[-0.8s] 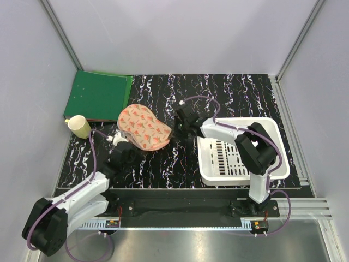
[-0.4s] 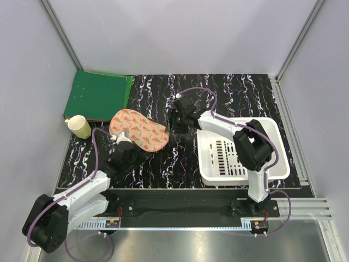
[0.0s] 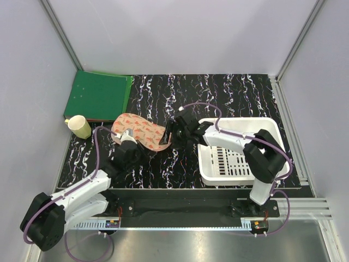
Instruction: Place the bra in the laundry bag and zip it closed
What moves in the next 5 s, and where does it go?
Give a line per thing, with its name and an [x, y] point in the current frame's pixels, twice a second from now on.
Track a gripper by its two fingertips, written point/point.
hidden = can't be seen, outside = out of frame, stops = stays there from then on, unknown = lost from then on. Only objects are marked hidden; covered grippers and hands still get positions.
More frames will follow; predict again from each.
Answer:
peach floral laundry bag: [140, 133] [134, 139] [134, 139] [138, 140] [142, 139] [144, 138] [146, 136] [148, 133] [148, 131] [149, 131] [142, 130]
robot's left gripper: [155, 152]/[155, 152] [156, 152]/[156, 152] [156, 152]/[156, 152] [143, 154]/[143, 154] [144, 155]/[144, 155] [148, 151]/[148, 151] [147, 155]/[147, 155] [143, 157]/[143, 157] [149, 155]/[149, 155] [148, 155]/[148, 155] [139, 155]/[139, 155]
robot's right gripper: [160, 143]/[171, 147] [158, 142]/[163, 146] [159, 147]/[163, 149] [166, 141]/[166, 141] [167, 133]/[176, 134] [154, 145]/[165, 149] [159, 142]/[159, 142] [161, 127]/[171, 128] [149, 146]/[160, 150] [154, 145]/[154, 145] [156, 139]/[156, 139]

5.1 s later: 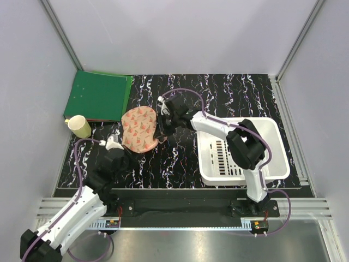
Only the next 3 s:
robot's left gripper: [143, 155]/[143, 155] [152, 155]/[152, 155] [155, 152]/[155, 152] [147, 148]/[147, 148] [133, 150]/[138, 146] [142, 145]/[152, 144] [151, 166]/[155, 168]
robot's right gripper: [154, 138]/[156, 138] [161, 145]/[172, 148] [154, 142]/[162, 146] [164, 141]/[164, 141] [164, 138]/[169, 139] [161, 154]/[178, 148] [175, 207]/[190, 194]

